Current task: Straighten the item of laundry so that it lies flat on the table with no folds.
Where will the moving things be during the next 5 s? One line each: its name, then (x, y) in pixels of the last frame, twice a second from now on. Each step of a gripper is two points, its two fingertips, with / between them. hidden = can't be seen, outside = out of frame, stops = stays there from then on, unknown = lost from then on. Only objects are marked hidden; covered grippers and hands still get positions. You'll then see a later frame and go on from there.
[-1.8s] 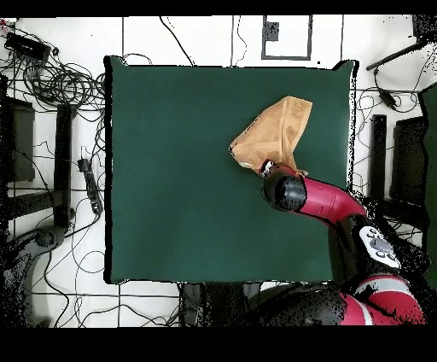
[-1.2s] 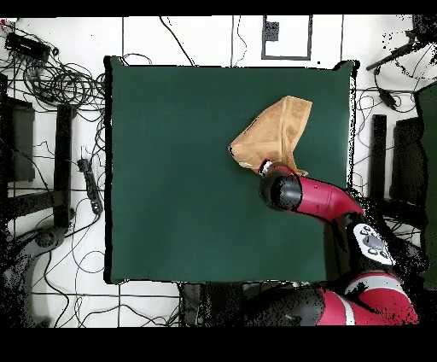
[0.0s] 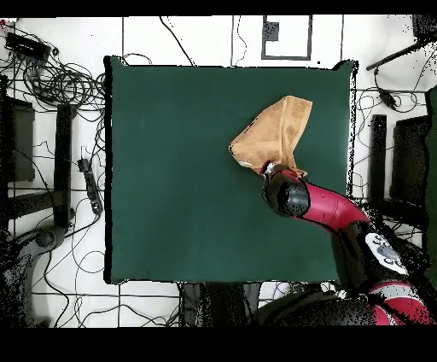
orange towel: (272, 143) (272, 143) (270, 141) (266, 139) stops
gripper: (270, 163)/(280, 169) (270, 162)/(280, 168) (266, 160)/(276, 166) (251, 156)/(262, 162) (243, 154)/(254, 158) (245, 159)/(257, 163) (253, 162)/(265, 167) (260, 155)/(272, 161) (257, 147)/(268, 153) (247, 140)/(257, 147) (238, 142)/(249, 149)

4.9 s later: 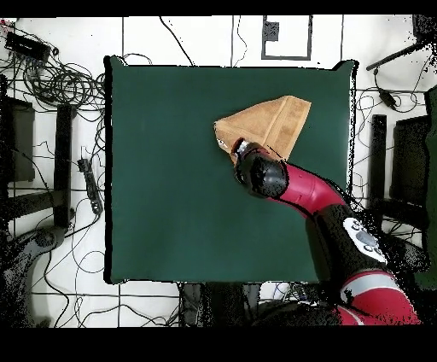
orange towel: (263, 138) (261, 139) (261, 139) (261, 139) (261, 139) (267, 139) (278, 138) stops
gripper: (240, 142)/(250, 148) (226, 146)/(237, 152) (227, 146)/(238, 151) (228, 146)/(239, 151) (231, 150)/(241, 155) (234, 146)/(244, 153) (248, 140)/(255, 146) (252, 141)/(252, 141) stops

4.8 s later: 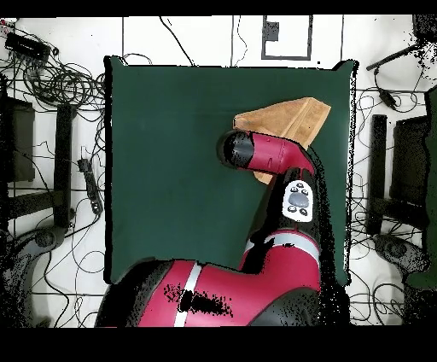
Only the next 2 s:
gripper: (251, 142)/(251, 142) (250, 143)/(250, 143) (250, 143)/(250, 143) (252, 146)/(252, 146) (251, 151)/(251, 151)

